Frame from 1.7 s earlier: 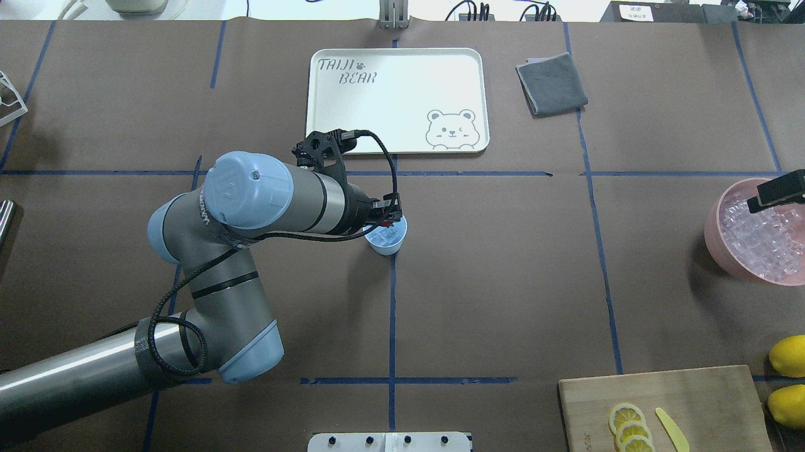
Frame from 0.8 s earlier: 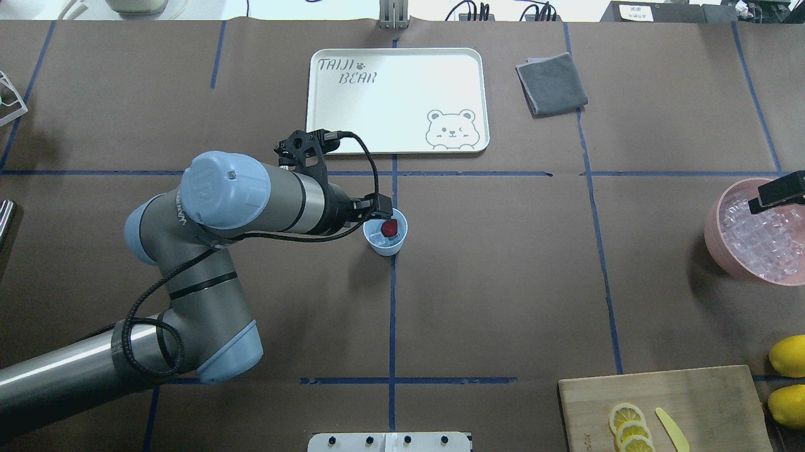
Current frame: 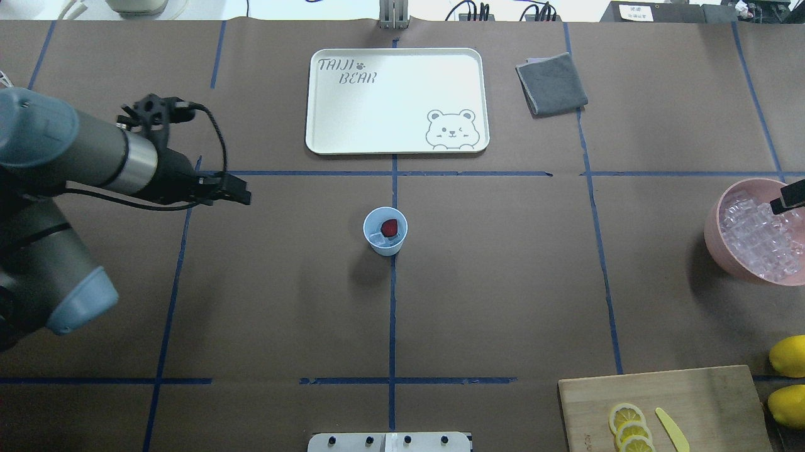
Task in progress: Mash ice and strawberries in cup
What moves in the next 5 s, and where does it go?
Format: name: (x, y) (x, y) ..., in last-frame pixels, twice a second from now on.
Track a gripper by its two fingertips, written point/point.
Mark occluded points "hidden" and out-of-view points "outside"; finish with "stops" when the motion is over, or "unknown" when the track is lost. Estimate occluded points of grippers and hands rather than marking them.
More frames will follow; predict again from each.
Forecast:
robot's left gripper: (143, 195)/(177, 197) (5, 206)/(41, 212) outside/(21, 225) outside/(22, 214) outside/(21, 219) outside/(22, 225) outside/(21, 228) outside/(20, 229) outside/(20, 230) outside/(18, 231) (2, 231)/(15, 231)
robot's right gripper: (794, 208)/outside outside outside stops

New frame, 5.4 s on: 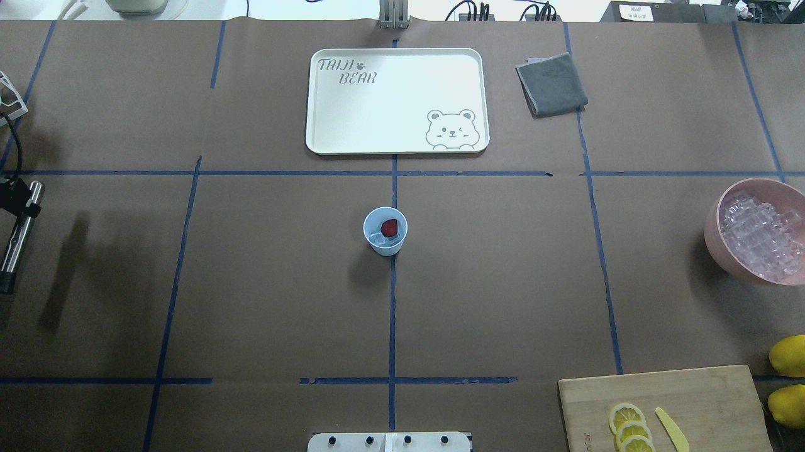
steel muddler with black tip: (19, 237) (79, 216) (193, 211) (315, 208) (392, 187) (389, 181) (387, 189) (387, 199) (389, 208) (392, 207) (401, 201)
robot's left gripper: (28, 215)/(40, 216) (84, 186)/(95, 189) (222, 192)/(233, 200) (347, 177)/(358, 190) (396, 157)/(409, 170) (384, 155)/(397, 168) (385, 168)/(397, 181) (386, 181)/(398, 194) (389, 191)/(401, 204) (392, 191)/(403, 204) (403, 176)/(416, 191)

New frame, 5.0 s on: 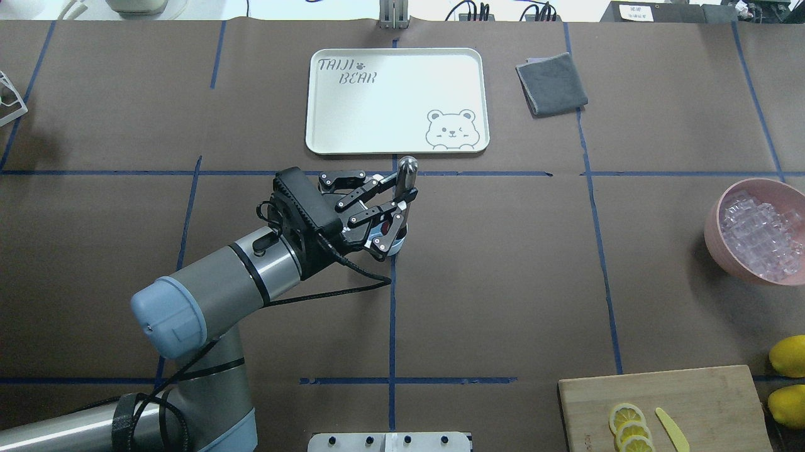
steel muddler with black tip: (401, 201) (368, 190) (263, 197) (149, 207) (61, 225) (27, 251) (16, 260) (10, 262) stops
robot's left gripper: (404, 175)/(416, 190) (376, 163)/(391, 177) (297, 145)/(313, 155) (163, 159)/(177, 165) (59, 200)/(76, 203) (29, 229)/(46, 231) (17, 239)/(34, 242) (11, 244)/(28, 246) (9, 245)/(26, 247) (8, 247)/(24, 249) outside/(32, 249)

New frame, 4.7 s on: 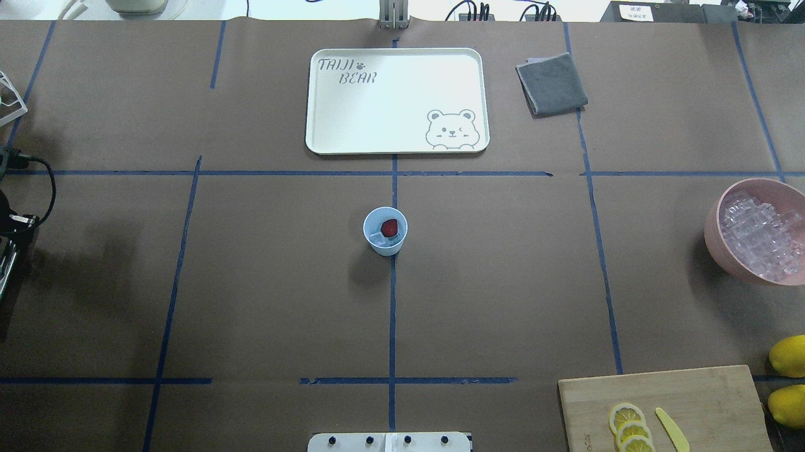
robot's left gripper: (7, 247)/(25, 249) outside/(36, 248) outside/(25, 213) outside outside outside outside outside outside outside outside

